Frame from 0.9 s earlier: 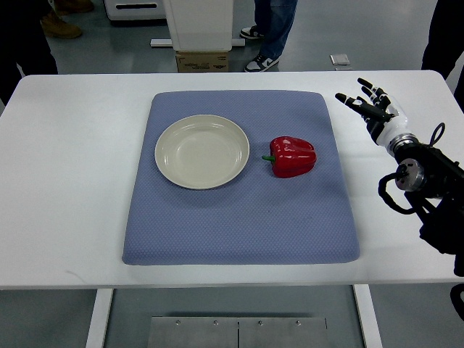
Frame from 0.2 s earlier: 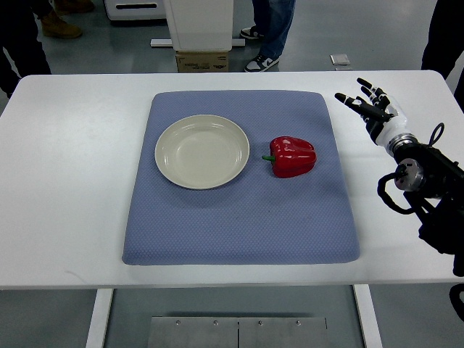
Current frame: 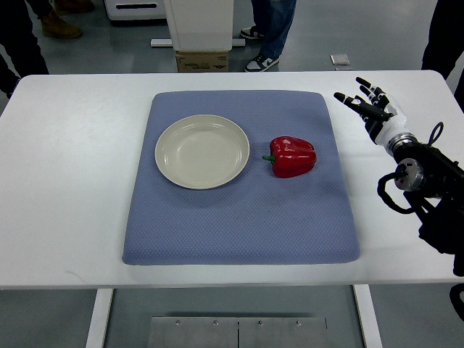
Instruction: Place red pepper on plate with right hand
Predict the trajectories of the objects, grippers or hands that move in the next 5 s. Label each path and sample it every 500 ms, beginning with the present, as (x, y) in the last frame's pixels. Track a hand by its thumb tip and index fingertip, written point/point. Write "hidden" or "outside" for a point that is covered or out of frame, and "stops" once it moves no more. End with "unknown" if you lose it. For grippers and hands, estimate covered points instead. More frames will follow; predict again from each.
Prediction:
right robot hand: (334, 94)/(357, 78) (333, 93)/(355, 77) (332, 93)/(354, 77) (333, 91)/(355, 75) (315, 100)/(329, 69) (293, 132)/(290, 86) (292, 154)/(279, 108) (293, 170)/(273, 127) (293, 178)/(272, 135) (287, 176)/(269, 138) (284, 169)/(270, 134)

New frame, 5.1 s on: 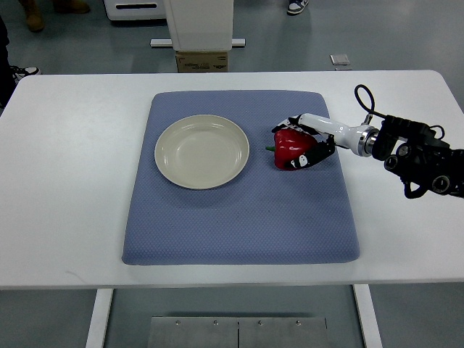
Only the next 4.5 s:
red bell pepper: (294, 149) (263, 123) (225, 121) (224, 129) (223, 138) (223, 143) (223, 146) stops
right robot hand: (285, 166)/(272, 131) (253, 140)/(242, 104) (215, 137)/(203, 101) (214, 146)/(202, 110) (214, 154)/(201, 119) (220, 154)/(209, 117) (234, 143)/(227, 102) (247, 132)/(245, 87) (278, 109)/(286, 68) (299, 109)/(313, 73)

